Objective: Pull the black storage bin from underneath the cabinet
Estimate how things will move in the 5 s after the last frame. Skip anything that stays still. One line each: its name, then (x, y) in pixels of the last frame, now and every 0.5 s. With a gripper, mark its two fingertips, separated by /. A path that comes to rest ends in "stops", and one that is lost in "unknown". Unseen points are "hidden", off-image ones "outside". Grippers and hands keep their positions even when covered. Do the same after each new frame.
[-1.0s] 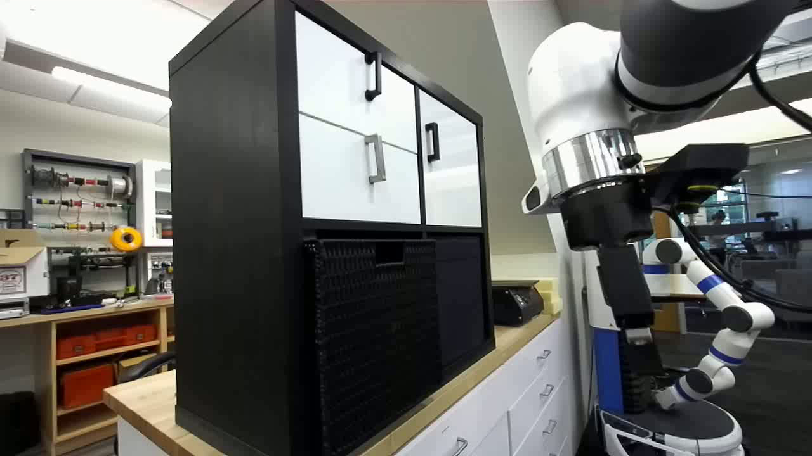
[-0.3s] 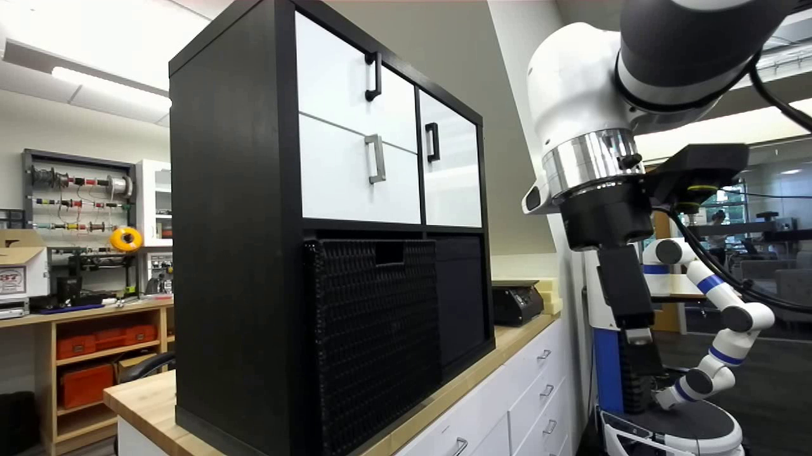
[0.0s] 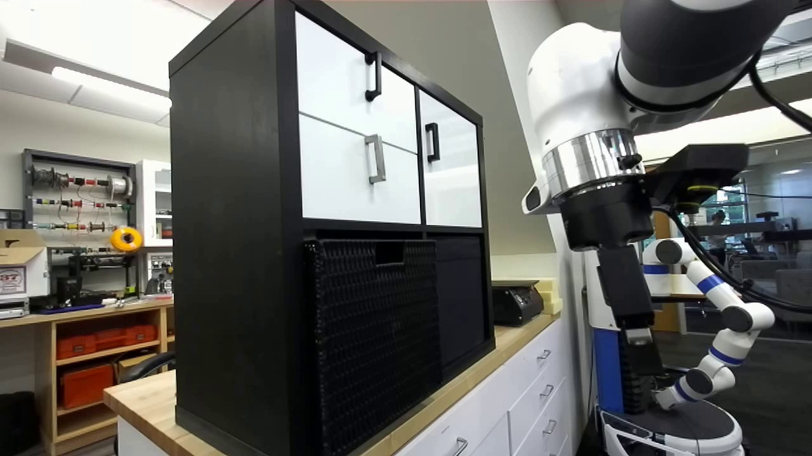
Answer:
gripper: (637, 356)/(647, 375) (637, 356)/(646, 375) (605, 353)/(606, 373) (539, 335)/(535, 353) (475, 296)/(475, 311) (440, 271)/(447, 288) (438, 271)/(447, 288) (421, 246)/(429, 264) (400, 219)/(408, 241) (374, 217)/(383, 246) (359, 230)/(369, 262)

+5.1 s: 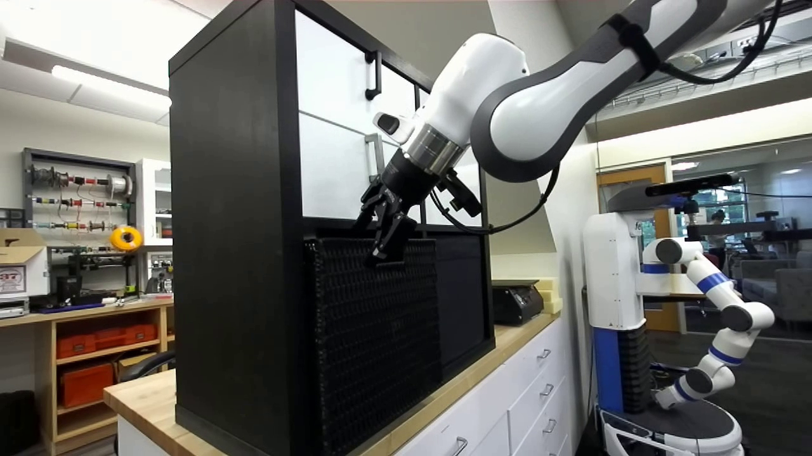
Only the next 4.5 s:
black woven storage bin: (373, 334) (373, 334) (373, 335) (374, 337) (382, 338) (392, 338) (397, 341) (401, 344) stops
gripper: (356, 234)/(366, 266) (343, 247)/(351, 274) (337, 254)/(340, 266) (339, 262)/(341, 265) (354, 259)/(355, 262) (378, 254)/(381, 257) (405, 262)/(410, 266) (402, 227)/(425, 245) (413, 210)/(441, 231) (457, 200)/(471, 212)

